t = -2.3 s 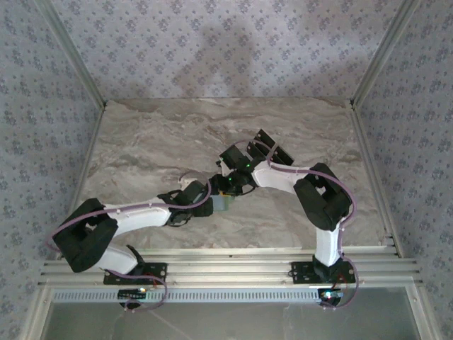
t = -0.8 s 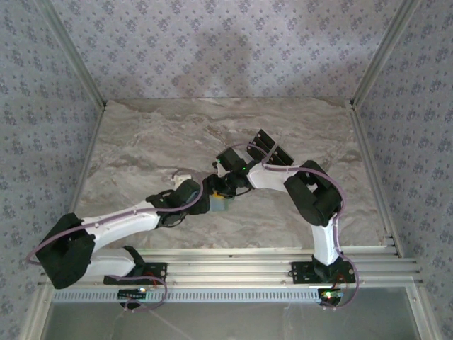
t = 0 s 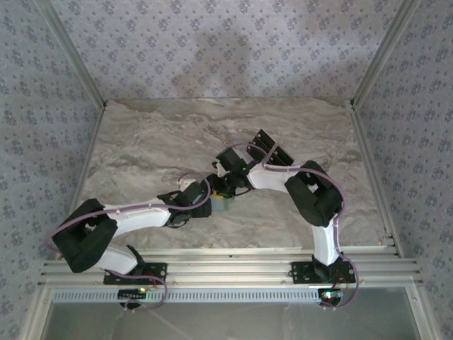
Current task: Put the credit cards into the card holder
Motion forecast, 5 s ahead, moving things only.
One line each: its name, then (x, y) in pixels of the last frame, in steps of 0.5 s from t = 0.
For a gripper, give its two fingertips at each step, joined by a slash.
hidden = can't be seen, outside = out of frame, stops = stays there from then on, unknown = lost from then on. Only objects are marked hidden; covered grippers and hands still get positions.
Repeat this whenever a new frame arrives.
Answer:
robot's left gripper: (181, 206)/(205, 205) (181, 206)/(205, 205) (182, 206)/(205, 205) (182, 206)/(205, 205) (173, 204)/(197, 200) (162, 206)/(186, 201) (162, 209)/(187, 204) (169, 196)/(194, 191) stops
robot's right gripper: (202, 193)/(213, 195) (210, 193)/(221, 196) (208, 194)/(220, 197) (204, 193)/(216, 195) (197, 192)/(209, 193) (183, 195)/(195, 196) (189, 176)/(201, 176) (242, 159)/(254, 157) (251, 155)/(261, 150) stops

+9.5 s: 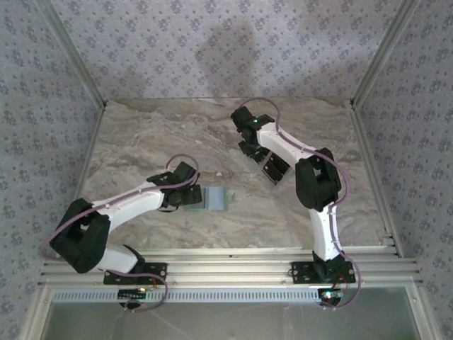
black credit card: (256, 152) (256, 152) (255, 152) (253, 152) (251, 152) (243, 156) (235, 168) (223, 185) (213, 193) (210, 195) (209, 196)
robot's right gripper: (254, 151)/(260, 148) (253, 152)/(259, 149) (254, 153)/(259, 149) (253, 153)/(256, 151) (255, 152)/(255, 152) (247, 141)/(247, 141) (238, 168)/(238, 168) (222, 190)/(222, 190) (216, 194)/(216, 194) (214, 197)/(214, 197) (212, 197)/(212, 197)

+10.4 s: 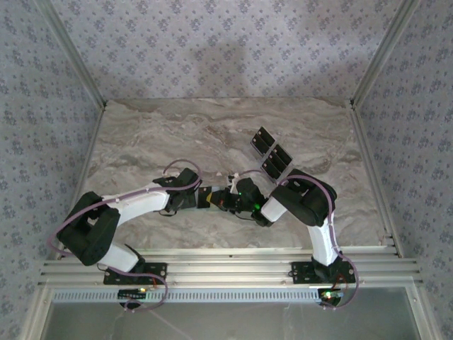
black credit card: (205, 197) (203, 197) (201, 197) (201, 198) (205, 198) (204, 198) (201, 197) (196, 198) stops
robot's left gripper: (160, 203)/(185, 200) (160, 203)/(185, 200) (160, 203)/(185, 200) (158, 203)/(183, 199) (152, 203)/(177, 198) (153, 207)/(178, 202) (154, 208)/(178, 202) (152, 208)/(176, 202) stops
robot's right gripper: (208, 199)/(208, 199) (207, 198)/(207, 199) (203, 198)/(204, 198) (199, 192)/(208, 198) (208, 192)/(216, 194) (212, 196)/(214, 196) (208, 196)/(210, 196) (203, 197)/(205, 197) (207, 195)/(209, 195) (205, 192)/(207, 192) (198, 193)/(200, 193)

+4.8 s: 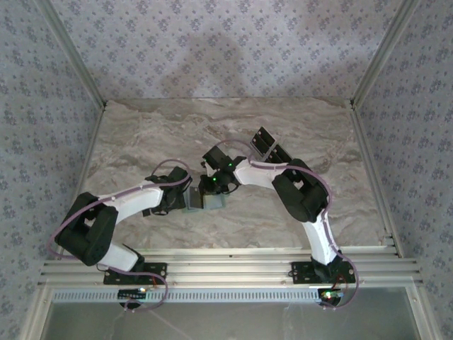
robot's left gripper: (150, 209)/(174, 203) (150, 209)/(174, 203) (150, 209)/(174, 203) (151, 205)/(176, 200) (152, 206)/(177, 201) (153, 206)/(177, 201) (153, 206)/(178, 201) (153, 206)/(178, 201) (153, 206)/(178, 201) (152, 202)/(177, 197) (162, 192)/(185, 184)
robot's right gripper: (202, 193)/(204, 193) (194, 193)/(196, 193) (207, 195)/(208, 195) (213, 195)/(215, 195) (208, 189)/(209, 189) (208, 193)/(210, 193) (204, 194)/(205, 194) (201, 195)/(202, 195) (200, 194)/(205, 194) (207, 194)/(215, 194) (210, 197)/(217, 197)

